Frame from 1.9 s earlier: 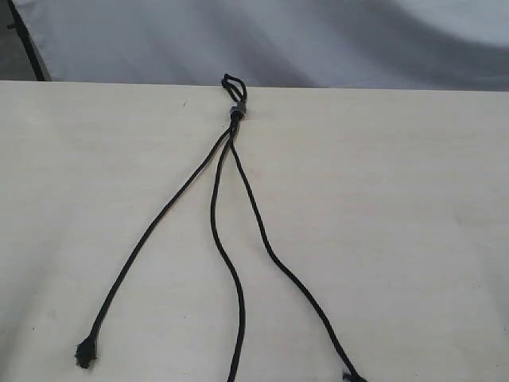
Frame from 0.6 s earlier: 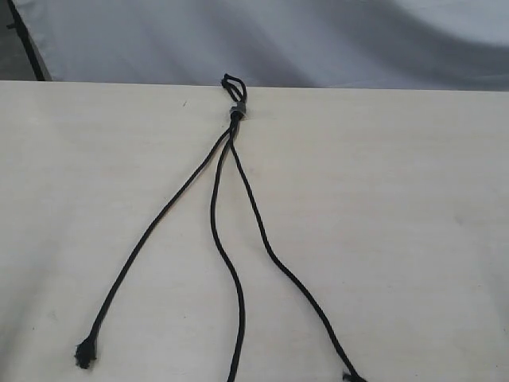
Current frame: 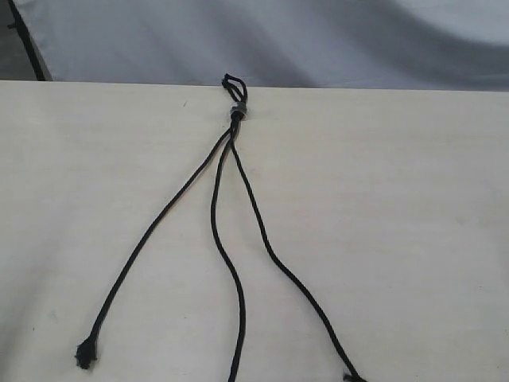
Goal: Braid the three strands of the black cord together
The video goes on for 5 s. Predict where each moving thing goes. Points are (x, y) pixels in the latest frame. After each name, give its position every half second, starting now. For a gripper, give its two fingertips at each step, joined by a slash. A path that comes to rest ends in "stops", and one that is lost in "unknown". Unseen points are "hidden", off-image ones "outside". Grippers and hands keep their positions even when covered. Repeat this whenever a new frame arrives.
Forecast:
black three-strand cord: (220, 234) (220, 234) (220, 234) (220, 234) (220, 234) (220, 234) (222, 233) (232, 229) (259, 229) stops
right gripper: outside (476, 194)/(495, 213) (388, 236)/(411, 244) (299, 278)/(328, 275) (229, 314)/(260, 302) (229, 324)/(252, 314) (243, 307)/(251, 305) (280, 221)/(289, 222) (414, 247)/(422, 248) (394, 249)/(431, 246) (413, 159)/(457, 165)

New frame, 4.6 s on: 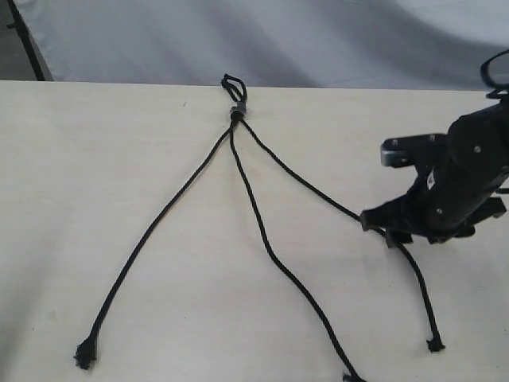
black three-strand cord: (259, 230) (259, 230) (259, 230) (259, 230) (259, 230) (259, 229) (259, 227) (255, 228) (242, 233) (226, 226) (229, 228)
left gripper: outside outside outside (247, 248)/(228, 217) (301, 280)/(249, 246) (290, 281)/(254, 259) (249, 258)/(241, 253) (255, 235)/(210, 224) (228, 236)/(222, 235) (159, 192)/(152, 189) (171, 209)/(164, 206)
right gripper: (391, 246)/(436, 242) (418, 138)/(462, 146) (438, 51)/(482, 69) (436, 54)/(480, 70) stops

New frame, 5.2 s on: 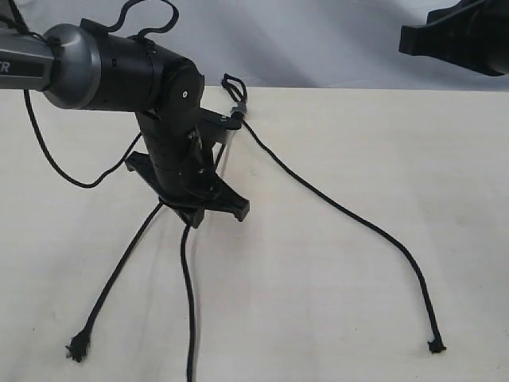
black three-strand cord: (235, 232) (236, 232) (236, 232) (236, 232) (236, 232) (236, 232) (248, 229) (269, 208) (205, 241) (213, 228) (218, 233)
left gripper: (196, 228)/(189, 225) (212, 272)/(176, 255) (237, 259)/(181, 236) (172, 201)/(150, 190) (45, 210)/(28, 201) (18, 211)/(2, 203) stops
right gripper: (435, 54)/(480, 70) (435, 54)/(480, 70) (435, 58)/(480, 74) (417, 99)/(445, 104) (228, 222)/(251, 224) (184, 335)/(216, 317) (233, 301)/(240, 299) (395, 179)/(402, 177) (245, 317)/(252, 318) (344, 202)/(352, 200) (384, 244)/(391, 242)

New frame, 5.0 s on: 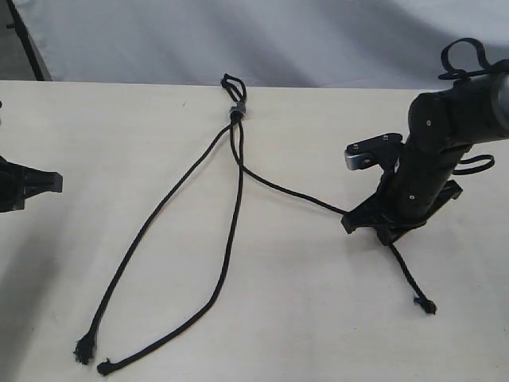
black three-strand cord: (218, 233) (220, 233) (220, 233) (220, 233) (215, 228) (211, 224) (222, 233) (230, 237) (220, 237) stops
left gripper: (18, 209)/(3, 201) (58, 214)/(48, 205) (116, 255)/(107, 240) (174, 297)/(166, 276) (165, 295)/(159, 278) (104, 272)/(100, 264) (146, 311)/(142, 303) (169, 325)/(164, 317) (121, 311)/(116, 303) stops
right gripper: (384, 244)/(391, 242) (359, 258)/(394, 245) (356, 223)/(384, 217) (353, 189)/(374, 189) (350, 166)/(368, 171) (350, 163)/(366, 169) (349, 162)/(366, 167) (349, 162)/(366, 167) (319, 194)/(340, 206) (244, 276)/(275, 305) (191, 343)/(233, 375)

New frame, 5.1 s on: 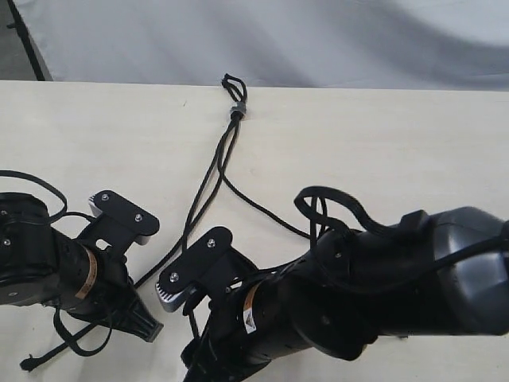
black three-strand cord: (220, 237) (223, 238) (217, 242) (207, 247) (206, 246) (205, 245) (204, 244) (214, 236) (223, 229) (229, 225) (230, 227)
left gripper: (118, 311)/(114, 303) (114, 314)/(109, 306) (108, 315)/(103, 307) (103, 316)/(98, 308) (103, 316)/(98, 308) (104, 316)/(99, 308) (104, 315)/(99, 307) (100, 307)/(96, 300) (97, 299)/(92, 292) (90, 294)/(85, 286) (80, 291)/(76, 283)
right gripper: (185, 356)/(231, 380) (215, 372)/(239, 380) (247, 380)/(265, 380) (276, 380)/(298, 380) (268, 342)/(285, 342) (260, 304)/(272, 304) (256, 267)/(263, 267) (309, 241)/(317, 241) (363, 215)/(371, 214) (389, 206)/(396, 205) (382, 217)/(390, 217)

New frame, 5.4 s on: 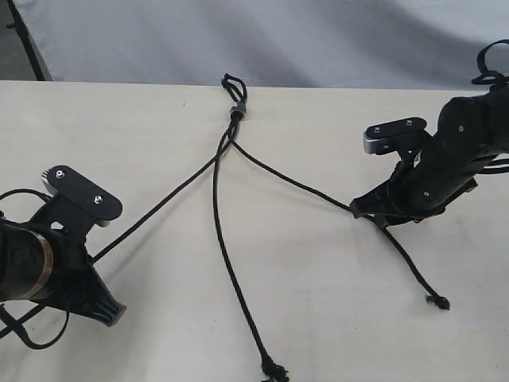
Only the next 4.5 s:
black three-strand cord: (231, 228) (231, 229) (231, 229) (231, 228) (219, 231) (207, 234) (195, 238) (205, 225) (209, 217) (195, 225)
left gripper: (73, 289)/(68, 281) (109, 311)/(113, 284) (76, 281)/(80, 243) (69, 285)/(72, 246) (70, 285)/(73, 246) (71, 285)/(74, 246) (72, 285)/(75, 246) (121, 299)/(126, 262) (184, 328)/(209, 286) (236, 321)/(208, 287)
right gripper: (377, 224)/(385, 225) (345, 206)/(383, 201) (237, 322)/(265, 329) (258, 341)/(266, 344) (266, 328)/(274, 330) (275, 315)/(282, 317) (283, 302)/(290, 303) (338, 213)/(345, 215) (355, 163)/(363, 166) (293, 203)/(300, 205)

